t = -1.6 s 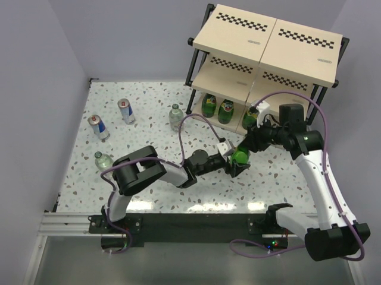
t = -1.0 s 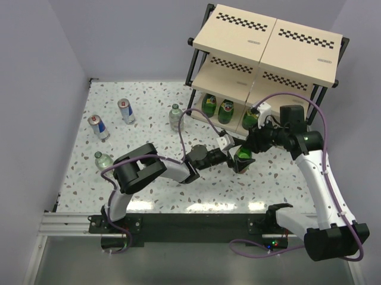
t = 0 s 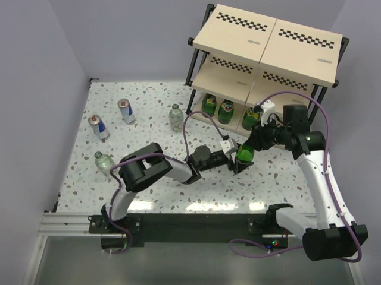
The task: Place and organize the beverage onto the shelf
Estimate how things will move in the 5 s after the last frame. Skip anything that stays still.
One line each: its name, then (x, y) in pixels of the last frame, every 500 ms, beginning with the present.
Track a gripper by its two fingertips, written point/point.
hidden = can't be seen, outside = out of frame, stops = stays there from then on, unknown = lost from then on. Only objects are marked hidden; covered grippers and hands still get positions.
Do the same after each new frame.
green glass bottle: (248, 151) (250, 148) (253, 146) (261, 143) (266, 137) (270, 132) (272, 130) (273, 128) stops
robot's left gripper: (247, 148)/(253, 162) (243, 152)/(251, 165) (251, 143)/(259, 155) (258, 140)/(267, 151) (261, 134)/(271, 145) (264, 129)/(275, 139) (265, 127)/(276, 137) (266, 126)/(277, 136) (265, 123)/(276, 133) (266, 122)/(277, 132) (267, 120)/(277, 130)
robot's right gripper: (246, 143)/(251, 139) (242, 140)/(259, 129) (254, 119)/(277, 107) (262, 108)/(287, 97) stops

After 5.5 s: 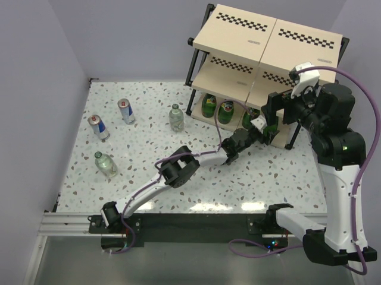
robot's left gripper: (267, 120)/(278, 130) (267, 120)/(278, 130) (268, 118)/(281, 131) (265, 122)/(277, 136) (265, 123)/(275, 132) (265, 121)/(276, 130) (262, 125)/(276, 137) (244, 143)/(256, 158) (200, 135)/(215, 150) (181, 172)/(191, 189) (179, 169)/(191, 185)
robot's right gripper: (263, 107)/(289, 97) (263, 107)/(289, 97) (263, 107)/(289, 97) (263, 107)/(290, 97) (264, 107)/(291, 97) (264, 107)/(291, 97) (264, 108)/(290, 99) (258, 124)/(280, 108) (236, 132)/(241, 123) (188, 135)/(196, 118) (169, 111)/(182, 100)

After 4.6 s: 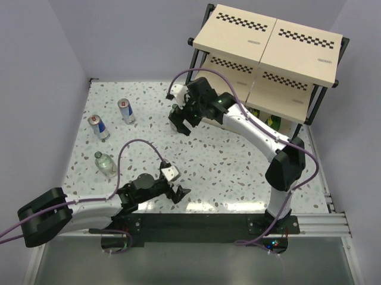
clear glass bottle: (176, 118) (176, 118) (181, 122) (196, 135) (210, 146) (211, 152) (213, 152) (212, 152) (205, 155) (202, 122) (207, 96)
robot's left gripper: (179, 172)/(190, 189) (178, 168)/(190, 184) (172, 164)/(187, 177) (176, 151)/(191, 165) (201, 147)/(212, 165) (212, 141)/(222, 161) (215, 142)/(224, 159) (216, 143)/(223, 158) (205, 149)/(213, 162) (200, 116)/(212, 127) (204, 90)/(216, 100)
robot's right gripper: (179, 130)/(190, 114) (167, 109)/(180, 100) (171, 109)/(176, 106) (192, 121)/(197, 117) (207, 138)/(211, 133) (207, 143)/(211, 138) (207, 144)/(212, 139) (208, 144)/(212, 139) (208, 143)/(219, 121) (229, 151)/(242, 132) (229, 158)/(239, 139)

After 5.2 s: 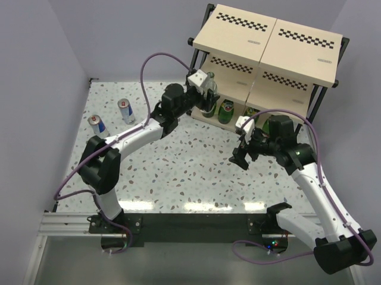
clear glass bottle: (210, 90) (213, 75) (214, 72) (213, 69) stops
robot's left gripper: (206, 85)/(219, 95) (209, 71)/(222, 81) (211, 67)/(224, 77) (210, 63)/(222, 72) (209, 59)/(222, 68) (206, 53)/(223, 64) (200, 57)/(219, 70) (176, 72)/(196, 87) (133, 83)/(160, 92) (112, 72)/(141, 76) (98, 73)/(128, 76)
robot's right gripper: (229, 159)/(239, 139) (229, 161)/(238, 141) (229, 161)/(238, 141) (229, 161)/(238, 142) (229, 161)/(238, 142) (229, 161)/(238, 142) (228, 162)/(237, 142) (227, 168)/(232, 147) (193, 178)/(192, 158) (155, 169)/(152, 149) (106, 173)/(104, 151)

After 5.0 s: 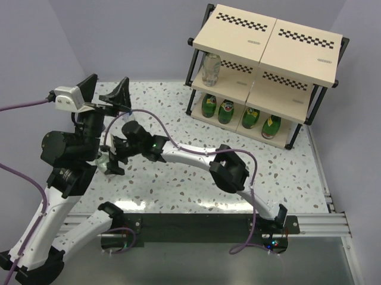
clear glass bottle: (106, 164) (107, 164) (114, 164) (145, 166) (186, 163) (210, 160) (227, 159) (229, 156) (230, 152) (232, 150) (223, 144)
robot's left gripper: (98, 73)/(128, 76) (97, 77)/(127, 80) (100, 78)/(130, 83) (106, 85)/(136, 98) (126, 98)/(151, 118) (179, 126)/(187, 146) (215, 150)/(220, 170) (227, 142)/(237, 160) (229, 141)/(239, 155) (234, 142)/(242, 152) (222, 139)/(232, 150)
robot's right gripper: (106, 173)/(104, 151) (95, 163)/(97, 152) (99, 161)/(99, 155) (131, 164)/(130, 158) (175, 156)/(174, 151) (209, 152)/(209, 146) (219, 147)/(222, 141) (218, 143)/(220, 138) (221, 138)/(225, 133) (223, 136)/(227, 131) (222, 133)/(233, 116)

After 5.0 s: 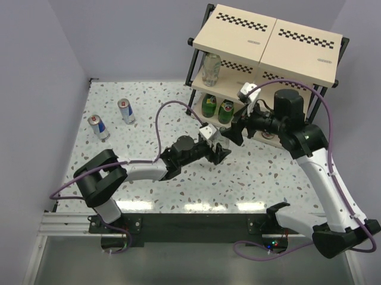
clear glass bottle: (222, 143) (220, 119) (225, 100) (232, 88) (235, 81) (236, 76) stops
robot's left gripper: (221, 139)/(231, 150) (212, 123)/(223, 134) (225, 91)/(237, 103) (228, 84)/(241, 95) (232, 76)/(245, 87) (233, 71)/(246, 81) (231, 68)/(245, 77) (231, 64)/(247, 74) (226, 66)/(243, 79) (213, 71)/(230, 85) (162, 101)/(184, 113)
robot's right gripper: (222, 132)/(233, 115) (244, 107)/(267, 91) (258, 95)/(286, 81) (261, 96)/(290, 83) (264, 96)/(294, 84) (264, 97)/(295, 84) (263, 98)/(293, 85) (263, 98)/(293, 86) (260, 104)/(288, 90) (248, 122)/(269, 100) (222, 149)/(227, 124)

